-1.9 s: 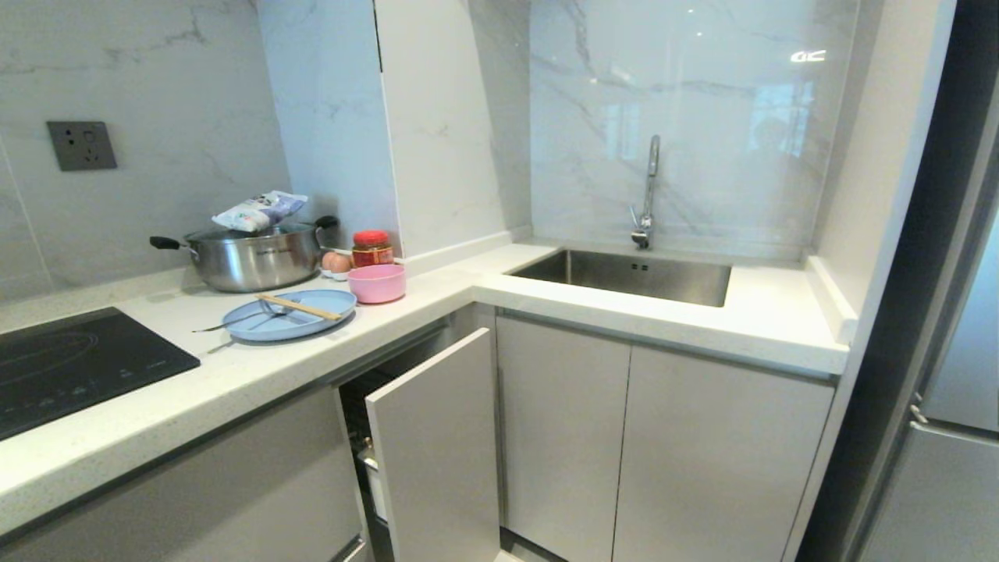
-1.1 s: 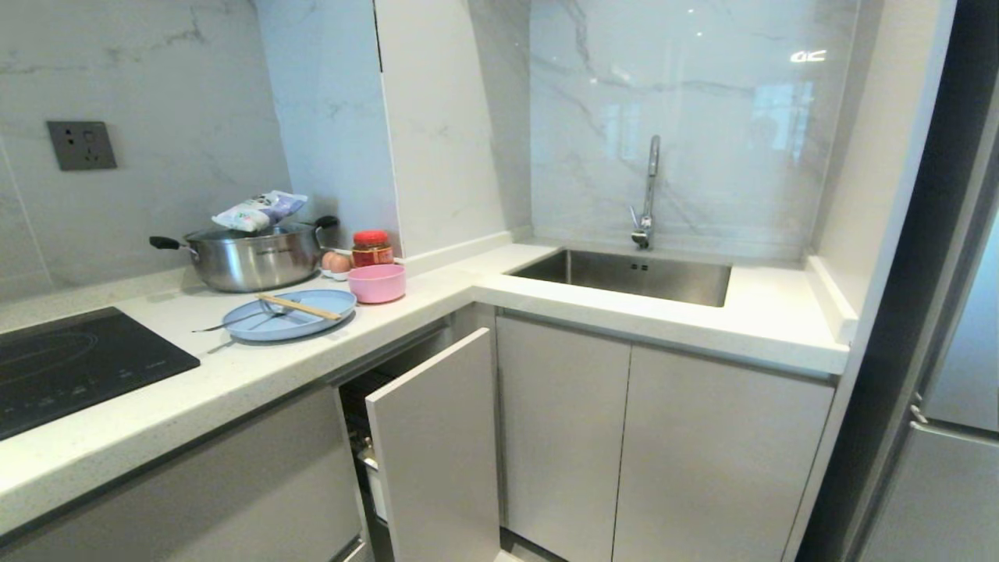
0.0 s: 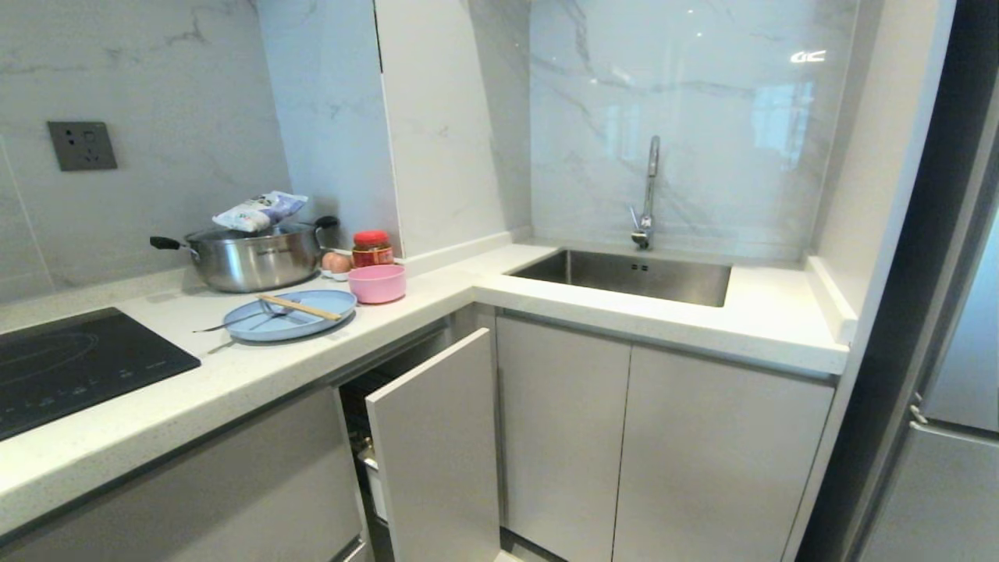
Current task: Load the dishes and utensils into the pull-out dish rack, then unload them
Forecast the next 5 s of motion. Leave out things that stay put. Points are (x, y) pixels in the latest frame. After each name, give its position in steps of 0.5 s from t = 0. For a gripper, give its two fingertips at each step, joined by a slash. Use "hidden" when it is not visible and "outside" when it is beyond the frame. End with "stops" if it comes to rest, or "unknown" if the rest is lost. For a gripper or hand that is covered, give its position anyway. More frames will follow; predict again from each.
pull-out dish rack drawer: (425, 456) (425, 456) (425, 456) (425, 456) (425, 456) (425, 456) (427, 457) (439, 462) (458, 469) (477, 476) (496, 484)
robot's left gripper: outside (245, 159)/(246, 159) (372, 268)/(373, 268) (395, 324)/(396, 324) (404, 347)/(405, 347) (405, 361)/(406, 362) (413, 365)/(414, 366) (435, 373)/(436, 374) (464, 390)/(465, 391) (503, 412)/(504, 412) (543, 438)/(544, 438)

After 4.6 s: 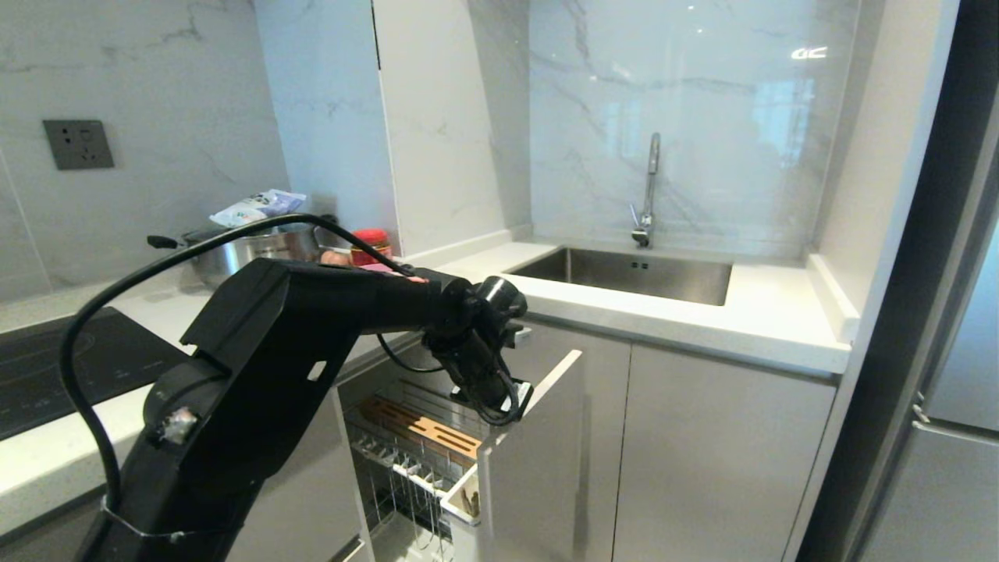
pull-out dish rack drawer: (481, 478) (500, 485) stops
robot's left gripper: (511, 418)/(512, 418) (551, 441)/(552, 442) (573, 455)/(574, 455) (568, 453)/(569, 453) (515, 376)/(516, 376) (401, 226)/(402, 226) outside outside outside outside outside

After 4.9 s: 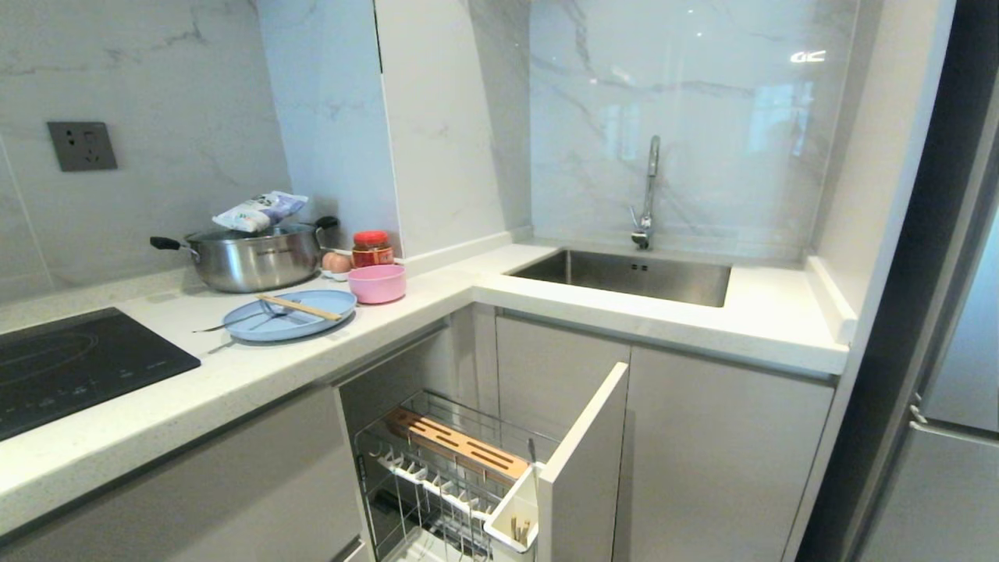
pull-out dish rack drawer: (503, 487) (503, 487) (503, 487) (501, 481) (498, 469) (496, 457) (494, 445) (492, 433) stops
wooden chopstick: (301, 306) (301, 306) (301, 306) (288, 295) (260, 277) (222, 257) (168, 238) (114, 219) (86, 211) stops
wooden chopstick: (298, 308) (298, 308) (298, 308) (284, 297) (255, 279) (217, 260) (162, 242) (108, 224) (79, 216) stops

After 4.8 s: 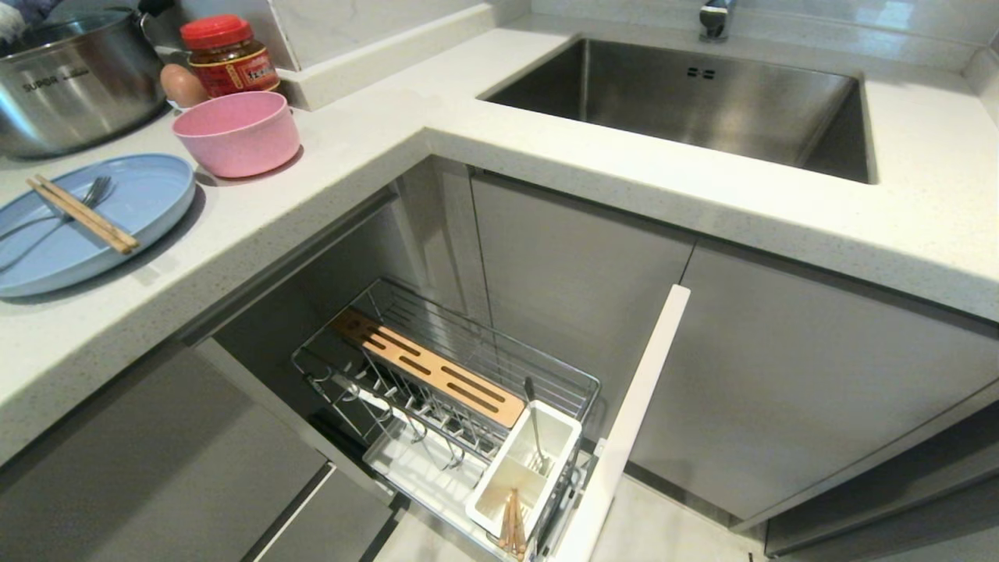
robot's left gripper: outside outside outside outside (8, 167)/(11, 166) (9, 206)/(72, 180) (16, 231)/(119, 190) (32, 241)/(146, 195) (54, 239)/(146, 203) (100, 223)/(111, 219) (94, 220)/(104, 216)

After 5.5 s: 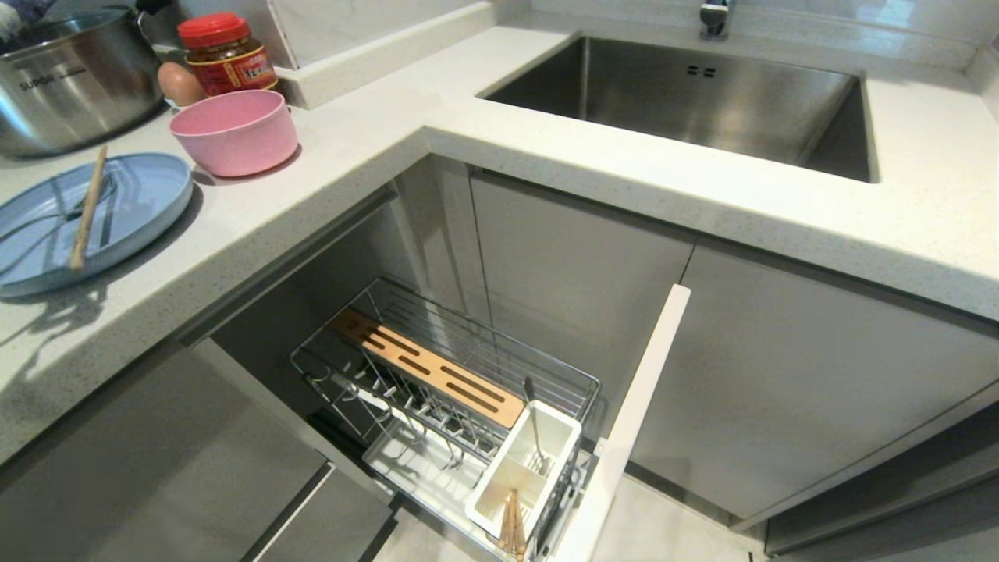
wooden chopstick: hidden hidden (70, 178) (237, 397) (294, 507) (312, 510) (346, 498) (411, 488) (439, 484) (460, 484) (471, 488)
robot's left gripper: outside outside (63, 206)/(64, 200) (230, 448)/(235, 452) (271, 547)/(274, 554) (312, 528)/(315, 535) (350, 504)/(352, 511) (401, 503)/(403, 509) (437, 495)/(439, 501) (460, 493)/(462, 498) (464, 499)/(467, 504)

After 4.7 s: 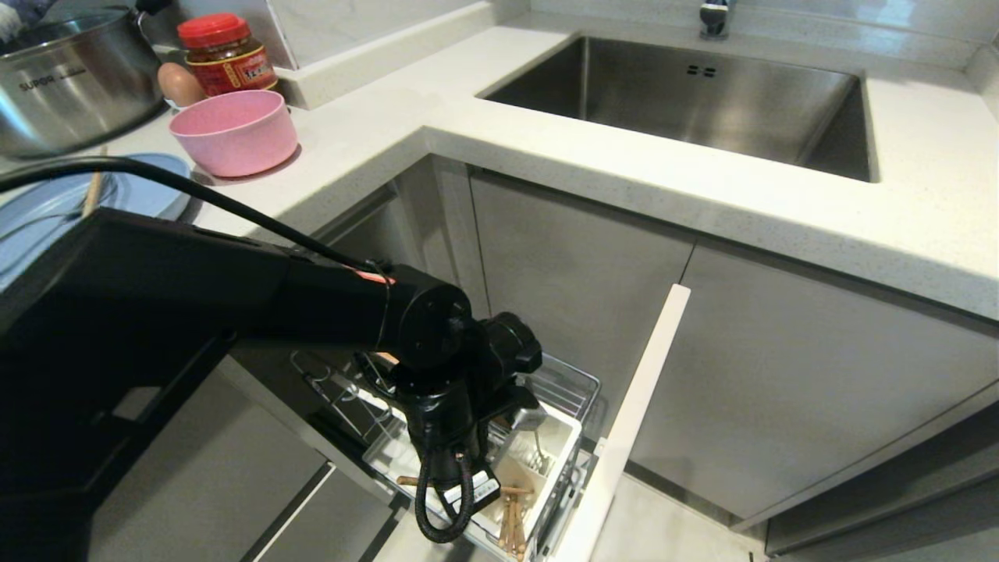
wooden chopstick: (467, 486) (473, 490) (483, 493) stops
robot's left gripper: (462, 495)/(465, 500) (460, 493)/(471, 514) (450, 473)/(479, 528) (435, 445)/(476, 514) (405, 408)/(436, 445) (395, 289)/(397, 289) (264, 124)/(266, 124) (37, 64)/(39, 64) outside outside outside/(40, 188)

